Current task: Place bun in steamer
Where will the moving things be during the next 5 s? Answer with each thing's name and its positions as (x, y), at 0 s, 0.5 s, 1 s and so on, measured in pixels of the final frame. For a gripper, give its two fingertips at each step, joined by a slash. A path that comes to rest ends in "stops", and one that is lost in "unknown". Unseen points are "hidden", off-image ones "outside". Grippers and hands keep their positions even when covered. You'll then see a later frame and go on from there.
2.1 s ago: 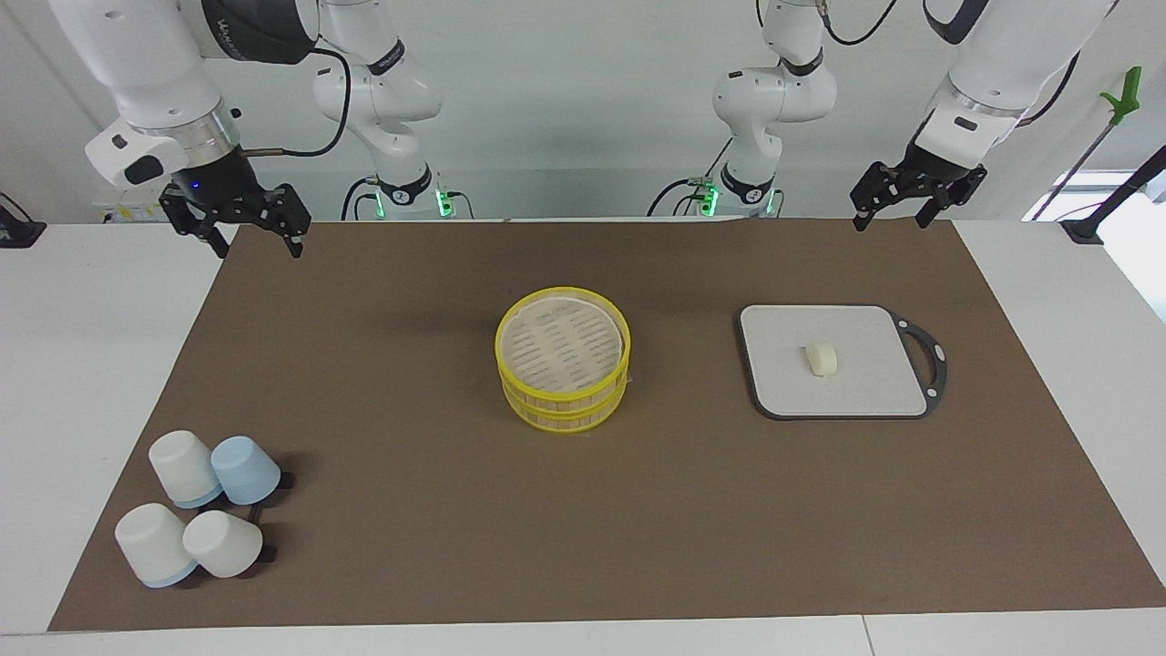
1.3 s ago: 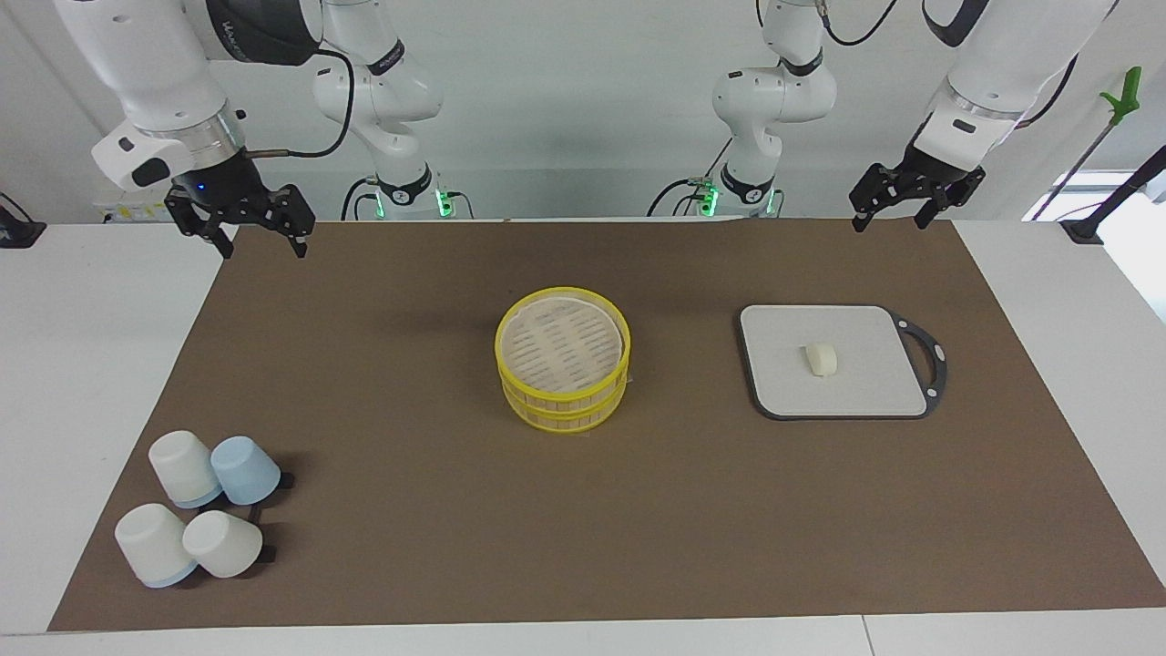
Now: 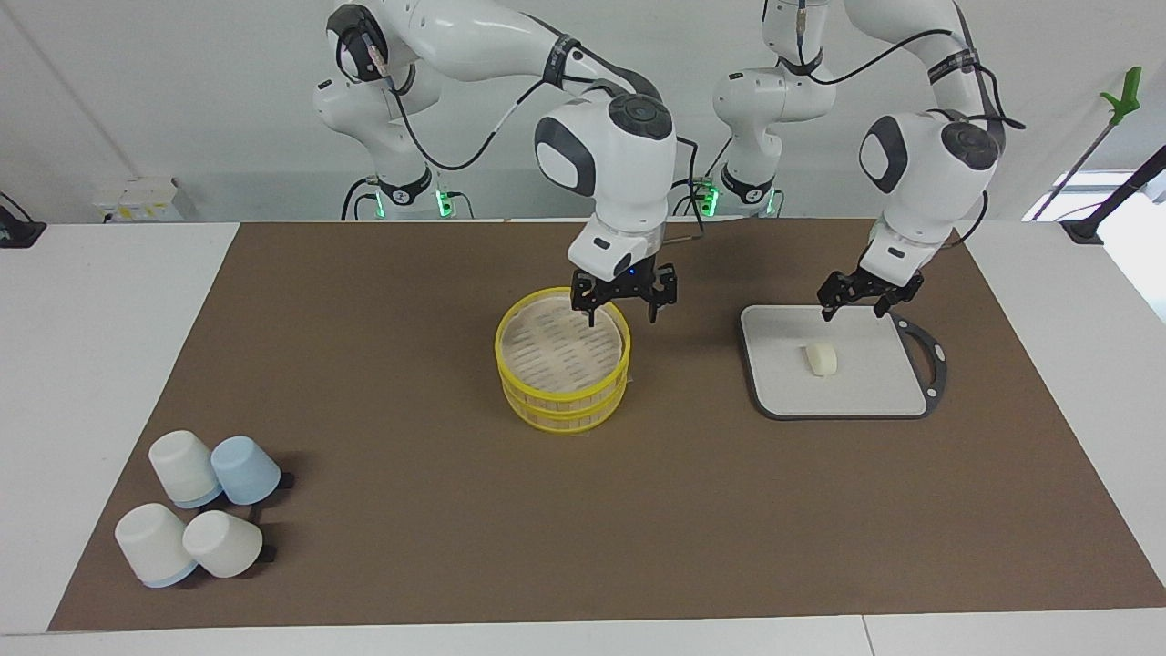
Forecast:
white bun: (822, 359) (822, 359) (823, 360) (824, 361) (830, 361) (863, 330) (873, 303) (855, 299) (792, 304) (615, 337) (573, 357)
yellow-rimmed woven steamer lid: (563, 348) (563, 348) (563, 348) (563, 348) (563, 348) (563, 348) (557, 345) (497, 346) (435, 348) (337, 351) (334, 347)
robot's left gripper: (828, 319)/(875, 315) (811, 348)/(855, 343) (807, 356)/(850, 352) (810, 363)/(831, 361) (815, 362)/(832, 361) (846, 332)/(865, 330) (859, 297)/(879, 296) (849, 298)/(870, 296) (684, 319)/(704, 316) (575, 343)/(595, 342) (558, 365)/(580, 363)
robot's right gripper: (593, 325)/(649, 322) (595, 351)/(648, 350) (610, 341)/(641, 340) (613, 343)/(637, 342) (616, 343)/(634, 342) (626, 344)/(630, 343) (625, 343)/(629, 343) (580, 332)/(585, 332) (457, 327)/(462, 327) (382, 330)/(387, 329) (414, 321)/(418, 319)

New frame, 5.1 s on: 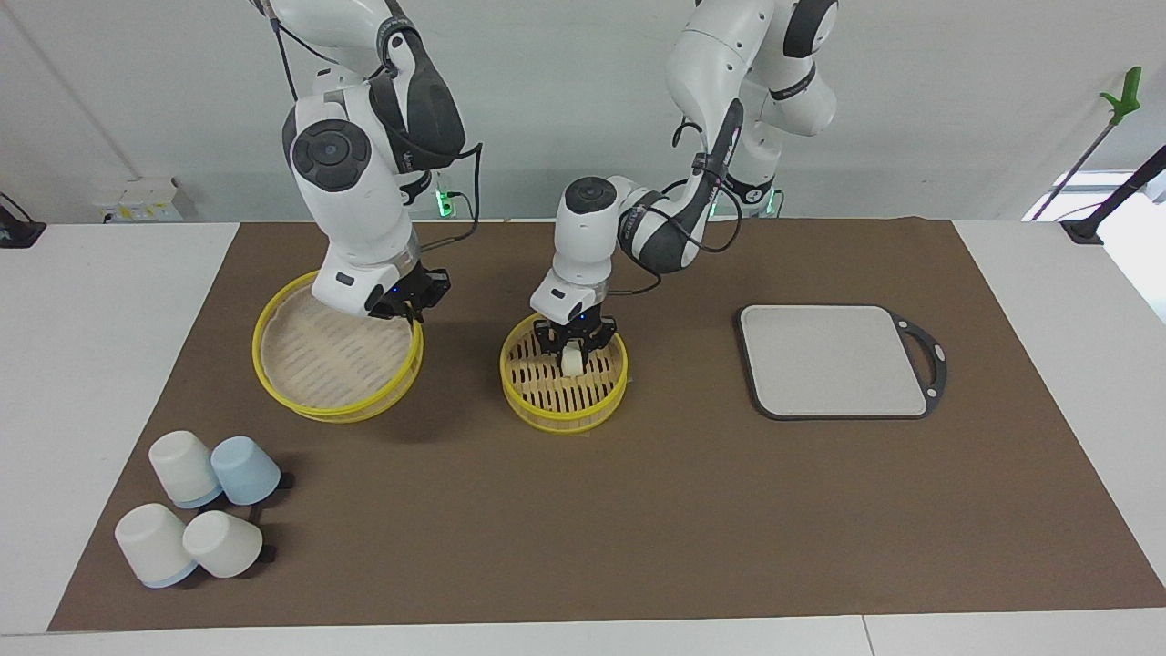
yellow-rimmed woven steamer lid: (337, 346) (409, 342) (482, 338) (552, 334) (554, 350) stops
robot's left gripper: (556, 365)/(584, 363) (563, 352)/(613, 346) (682, 330)/(734, 318) (817, 277)/(874, 269) (857, 245)/(915, 238) stops
robot's right gripper: (413, 321)/(417, 319) (422, 329)/(426, 327) (503, 327)/(507, 326) (616, 322)/(620, 321) (616, 341)/(620, 341) (624, 341)/(628, 340) (629, 342)/(632, 342) (628, 343)/(632, 343) (628, 343)/(632, 342) (625, 340)/(629, 340) (618, 344)/(632, 342)

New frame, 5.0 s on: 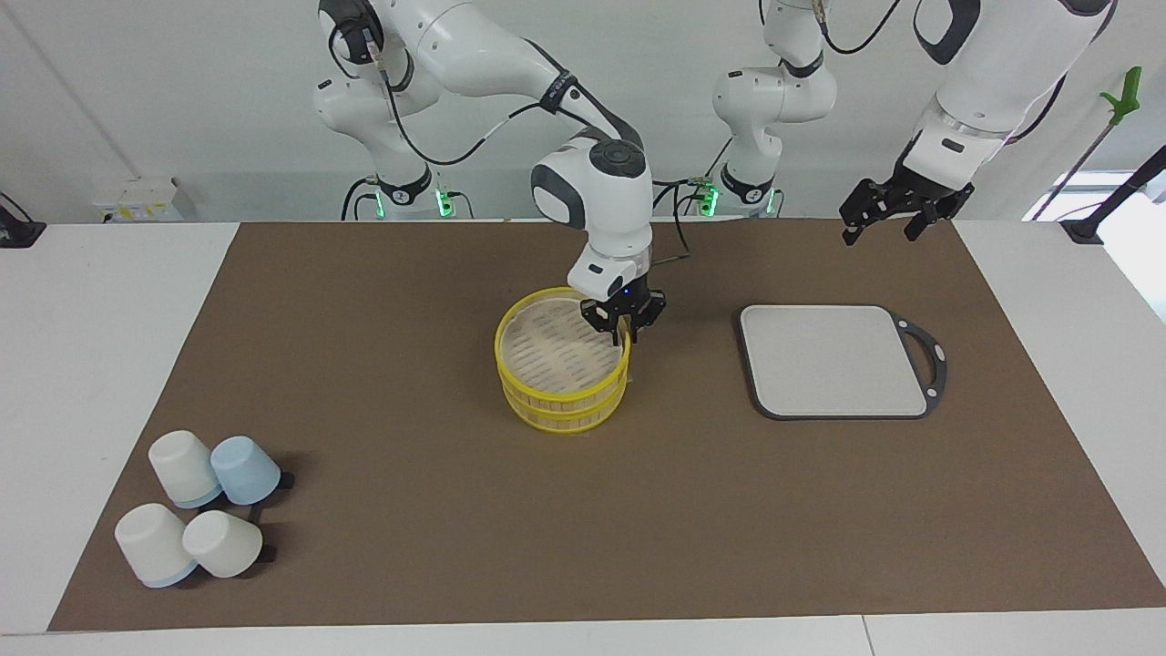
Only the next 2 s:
robot's right gripper: (618, 344)/(632, 342) (562, 347)/(617, 344) (421, 305)/(483, 312) (312, 267)/(377, 267) (299, 273)/(364, 271)

